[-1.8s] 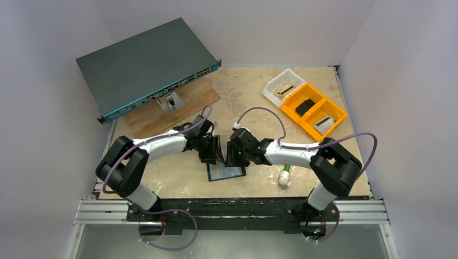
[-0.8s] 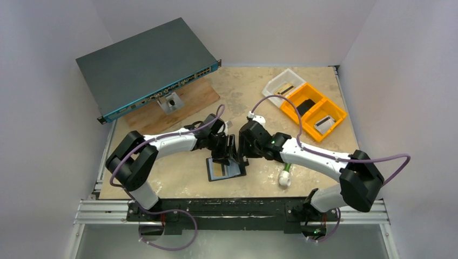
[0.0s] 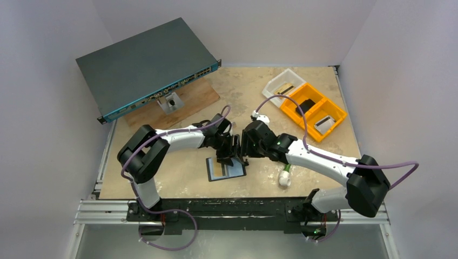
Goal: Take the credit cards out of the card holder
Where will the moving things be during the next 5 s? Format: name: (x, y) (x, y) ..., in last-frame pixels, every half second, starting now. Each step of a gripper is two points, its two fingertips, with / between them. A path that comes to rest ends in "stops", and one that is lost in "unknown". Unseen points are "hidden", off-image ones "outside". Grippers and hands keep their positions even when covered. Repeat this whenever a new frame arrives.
robot's left gripper: (234, 164)/(243, 162) (226, 157)/(235, 155) (211, 163)/(217, 162) (213, 163)/(215, 163) (214, 165)/(215, 165) (217, 166)/(217, 166) stops
robot's right gripper: (240, 151)/(249, 152) (236, 151)/(244, 151) (226, 157)/(231, 157) (223, 162)/(227, 162) (222, 165)/(227, 165) (225, 164)/(229, 165) (227, 166)/(230, 167) stops

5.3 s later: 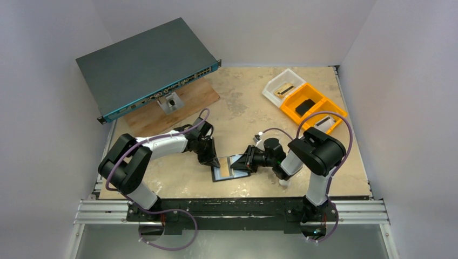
gold credit card: (226, 167) (227, 167) (229, 167) (229, 167) (232, 165) (236, 163) (245, 151) (258, 131) (273, 110) (289, 91) (287, 90)
robot's left gripper: (218, 166)/(219, 166) (218, 166)/(219, 166) (218, 165)/(218, 165) (218, 165)/(218, 165) (217, 166)/(218, 165) (217, 165)/(217, 165) (210, 157)/(219, 156) (204, 152)/(221, 152) (201, 154)/(218, 155) (198, 157)/(215, 159) (198, 157)/(214, 160)
robot's right gripper: (230, 165)/(231, 167) (232, 166)/(232, 166) (233, 165)/(235, 166) (232, 165)/(232, 166) (236, 163)/(236, 163) (240, 161)/(241, 161) (241, 153)/(241, 153) (248, 137)/(248, 137) (281, 108)/(281, 108) (294, 88)/(294, 89) (291, 79)/(291, 80)

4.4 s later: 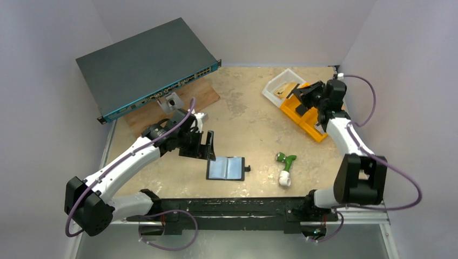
robot's left gripper: (198, 156)/(215, 159) (198, 157)/(214, 160) (197, 158)/(214, 161) (197, 159)/(214, 161) (196, 161)/(213, 163) (193, 166)/(211, 163) (192, 164)/(209, 159) (191, 169)/(207, 163) (198, 168)/(207, 164) (206, 164)/(209, 163) (209, 162)/(211, 162)
robot's right gripper: (294, 91)/(294, 91) (291, 79)/(292, 79) (290, 80)/(292, 84) (281, 78)/(285, 85) (251, 116)/(258, 121) (228, 155)/(237, 156) (216, 164)/(226, 163) (216, 164)/(224, 163) (221, 161)/(222, 161) stops

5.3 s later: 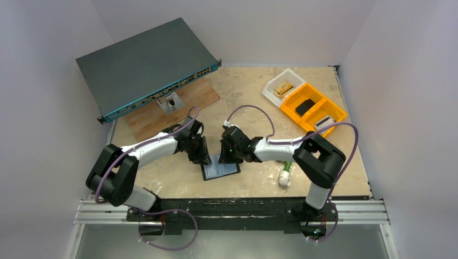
robot's left gripper: (208, 163)/(211, 162) (213, 163)/(215, 162) (216, 163)/(216, 163) (216, 163)/(216, 163) (219, 164)/(219, 163) (218, 164)/(219, 164) (224, 163)/(226, 162) (226, 163)/(237, 161) (226, 161)/(238, 158) (210, 160)/(215, 159) (210, 164)/(211, 164)
robot's right gripper: (220, 161)/(221, 161) (220, 161)/(220, 161) (219, 161)/(223, 161) (220, 156)/(227, 155) (227, 157)/(233, 157) (236, 161)/(240, 160) (238, 164)/(239, 164) (238, 163)/(239, 163) (240, 158)/(243, 158) (226, 159)/(231, 159) (219, 164)/(223, 164)

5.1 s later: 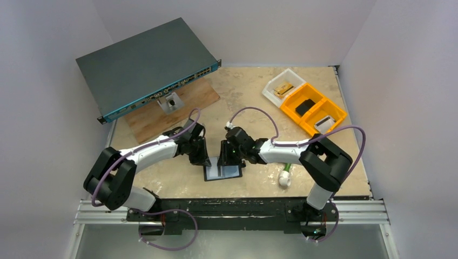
silver credit card: (215, 169) (215, 169) (216, 169) (217, 168) (220, 168) (220, 167) (221, 167) (221, 167) stops
robot's right gripper: (218, 164)/(222, 164) (218, 164)/(222, 164) (219, 164)/(223, 164) (219, 164)/(223, 164) (220, 163)/(223, 164) (224, 163)/(227, 164) (224, 164)/(225, 165) (226, 165)/(226, 165) stops

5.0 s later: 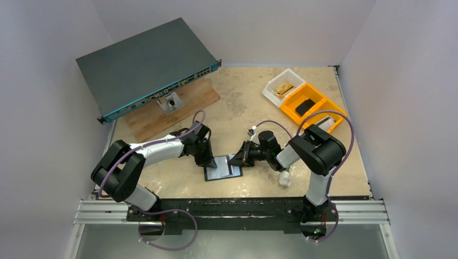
silver credit card: (225, 166) (231, 162) (247, 154) (277, 143) (308, 131) (324, 125) stops
robot's left gripper: (215, 166)/(215, 166) (215, 166)/(215, 166) (208, 162)/(215, 160) (204, 154)/(217, 154) (203, 159)/(216, 160) (203, 159)/(216, 160) (203, 159)/(216, 160) (203, 159)/(216, 160) (201, 159)/(215, 161) (191, 161)/(206, 159) (185, 160)/(200, 156)
robot's right gripper: (228, 162)/(229, 163) (237, 158)/(237, 158) (239, 145)/(240, 145) (270, 124)/(271, 124) (316, 114)/(317, 114) (330, 117)/(330, 118) (328, 121)/(331, 123) (322, 113)/(335, 123) (302, 108)/(321, 119) (250, 128)/(269, 134) (218, 155)/(235, 155)

